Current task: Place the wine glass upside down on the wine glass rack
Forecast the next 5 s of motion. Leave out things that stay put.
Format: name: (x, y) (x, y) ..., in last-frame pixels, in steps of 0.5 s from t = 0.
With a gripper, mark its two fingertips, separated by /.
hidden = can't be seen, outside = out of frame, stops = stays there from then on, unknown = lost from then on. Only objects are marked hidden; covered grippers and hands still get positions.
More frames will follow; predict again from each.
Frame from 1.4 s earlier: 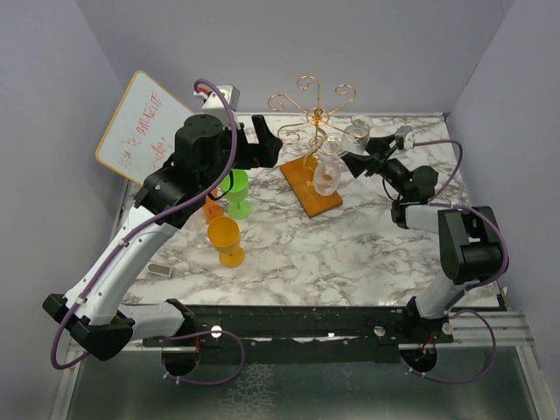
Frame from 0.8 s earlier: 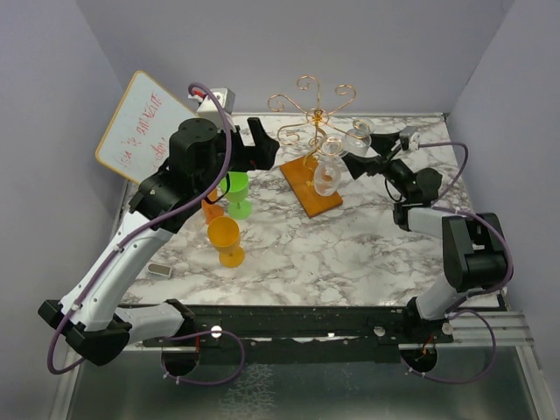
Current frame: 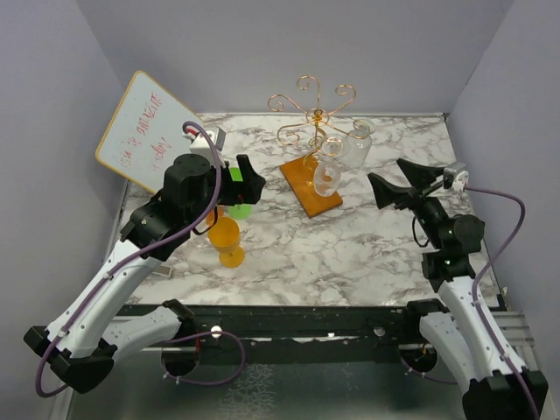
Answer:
yellow wine glass: (226, 239) (234, 240) (243, 241) (251, 241) (286, 244) (313, 237) (327, 227) (346, 217) (354, 217) (363, 218) (373, 219)
robot's left gripper: (231, 177)/(263, 179) (227, 219)/(247, 217) (234, 235)/(243, 234) (261, 231)/(261, 231) (288, 237)/(288, 237) (317, 236)/(317, 236) (327, 229)/(327, 229) (349, 223)/(349, 223) (358, 222)/(358, 222) (368, 231)/(368, 231) (359, 229)/(376, 240)
robot's right gripper: (372, 172)/(398, 159) (387, 198)/(406, 206) (387, 208)/(406, 220) (379, 212)/(397, 226) (369, 221)/(381, 236) (377, 216)/(388, 231) (375, 218)/(379, 233) (384, 209)/(382, 221) (383, 207)/(381, 221) (382, 208)/(380, 217) (389, 209)/(389, 209)

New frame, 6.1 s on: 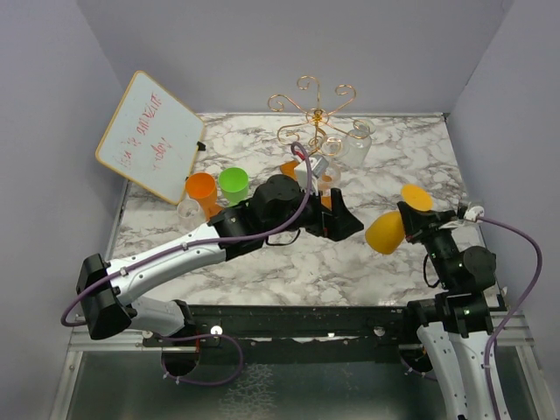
yellow wine glass: (395, 221) (389, 223) (384, 225) (382, 223) (326, 195) (287, 179) (286, 167) (287, 158) (295, 155) (297, 144) (285, 144)
robot's left gripper: (338, 216)/(362, 224) (356, 202)/(378, 207) (374, 211)/(384, 212) (379, 212)/(379, 212) (323, 182)/(323, 182) (285, 162)/(285, 162) (282, 147)/(282, 147) (284, 137)/(284, 137) (290, 131)/(290, 131) (290, 119)/(290, 119) (275, 118)/(275, 118)
robot's right gripper: (403, 201)/(404, 201) (386, 201)/(386, 201) (378, 213)/(379, 212) (370, 227)/(378, 213) (365, 246)/(382, 212) (367, 244)/(385, 211) (370, 239)/(391, 207) (373, 237)/(396, 205) (374, 235)/(398, 204) stops

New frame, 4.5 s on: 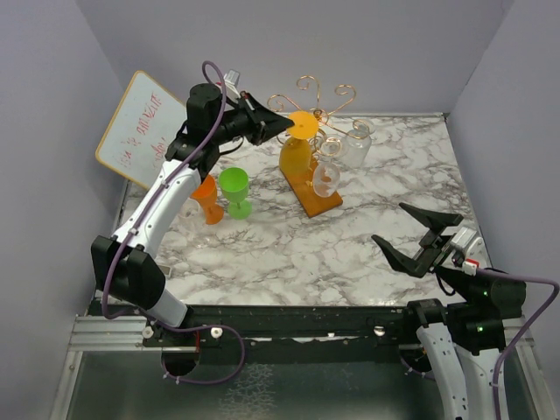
yellow wine glass: (297, 144) (285, 144) (279, 146) (282, 151) (285, 157) stops
green wine glass: (235, 192) (235, 192) (235, 192) (235, 192) (235, 192) (235, 192) (235, 192) (235, 192) (235, 192) (234, 194) (249, 208)
robot's left gripper: (291, 121)/(291, 121) (276, 117)/(276, 117) (274, 124)/(274, 124) (282, 132)/(282, 132) (282, 133)/(287, 127) (273, 143)/(288, 127) (240, 158)/(263, 148) (209, 181)/(226, 178) (233, 179)/(247, 177) (244, 187)/(255, 186) (251, 193)/(251, 193)
robot's right gripper: (375, 233)/(400, 203) (376, 231)/(401, 202) (379, 226)/(406, 199) (380, 223)/(407, 197) (380, 221)/(408, 196) (382, 220)/(410, 196) (388, 203)/(415, 189) (392, 191)/(412, 197) (386, 184)/(403, 197) (377, 190)/(393, 204) (379, 187)/(394, 202)

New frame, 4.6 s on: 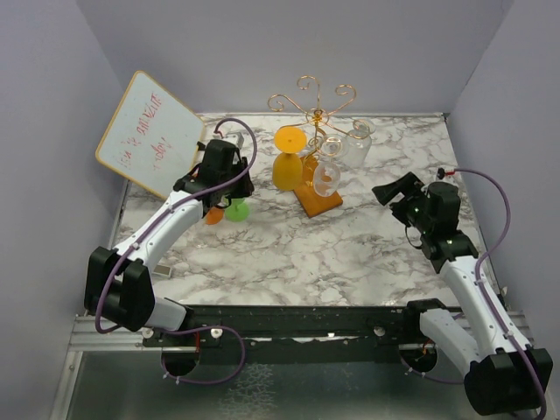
green wine glass: (234, 194) (254, 212) (273, 230) (327, 234) (345, 217) (358, 206) (361, 202) (361, 197) (364, 197) (372, 199) (394, 196)
robot's left gripper: (246, 187)/(252, 187) (259, 197)/(259, 197) (279, 224)/(279, 224) (326, 235)/(326, 235) (347, 224)/(347, 224) (360, 217)/(360, 217) (366, 216)/(366, 216) (368, 217)/(368, 217) (365, 221)/(367, 223) (330, 219)/(354, 240) (340, 200)/(368, 220)
robot's right gripper: (376, 189)/(391, 203) (380, 188)/(394, 204) (378, 201)/(388, 221) (369, 209)/(372, 231) (373, 211)/(374, 223) (377, 204)/(376, 219) (377, 196)/(375, 204) (372, 193)/(371, 198) (372, 192)/(372, 193) (386, 183)/(386, 183) (405, 179)/(406, 179)

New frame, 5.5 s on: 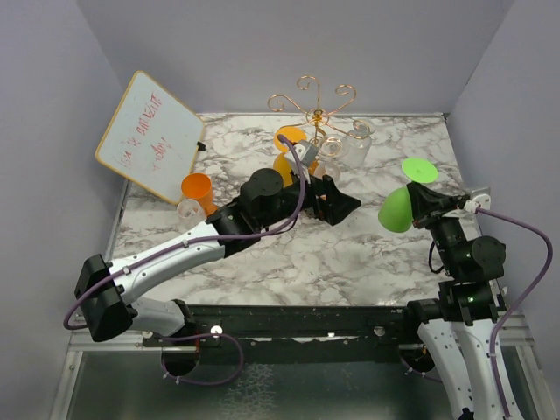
green wine glass: (405, 197) (395, 206) (386, 211) (380, 213) (377, 207) (382, 178) (382, 146) (337, 96) (246, 74) (255, 113) (270, 117)
robot's left gripper: (338, 188)/(361, 202) (345, 182)/(366, 186) (363, 198)/(376, 194) (370, 193)/(380, 187) (376, 193)/(376, 193) (383, 193)/(383, 193) (371, 135)/(371, 135) (322, 87)/(322, 87) (224, 66)/(224, 66) (240, 103)/(240, 103) (271, 112)/(271, 112)
robot's right gripper: (413, 182)/(413, 182) (400, 191)/(400, 191) (387, 196)/(387, 196) (379, 202)/(380, 202) (379, 203)/(379, 203) (375, 212)/(395, 194) (403, 209)/(437, 186) (406, 210)/(440, 187) (405, 208)/(439, 186) (402, 201)/(433, 183) (407, 204)/(440, 188)

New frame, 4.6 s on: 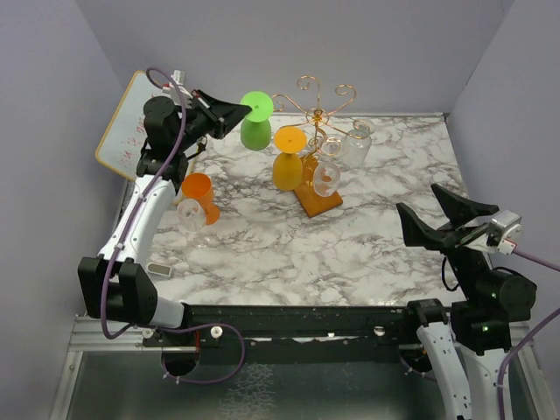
green wine glass: (256, 121) (274, 116) (282, 112) (276, 106) (269, 114) (272, 126) stops
orange wine glass: (201, 196) (201, 196) (201, 196) (201, 196) (201, 196) (201, 196) (201, 196) (201, 196) (201, 196) (212, 197) (256, 214)
robot's left gripper: (248, 106)/(248, 106) (274, 110)/(274, 110) (282, 97)/(282, 97) (272, 91)/(272, 91) (264, 101)/(264, 101) (259, 108)/(260, 106) (241, 133)/(255, 117) (204, 178)/(222, 169) (204, 186)/(218, 180) (219, 189)/(219, 189) (259, 195)/(259, 195)
robot's right gripper: (402, 201)/(433, 183) (409, 205)/(442, 189) (412, 207)/(445, 191) (407, 209)/(440, 192) (407, 210)/(439, 192) (407, 210)/(438, 192) (403, 207)/(433, 193) (390, 198)/(414, 192) (386, 199)/(406, 197) (385, 200)/(402, 202) (384, 203)/(396, 211)

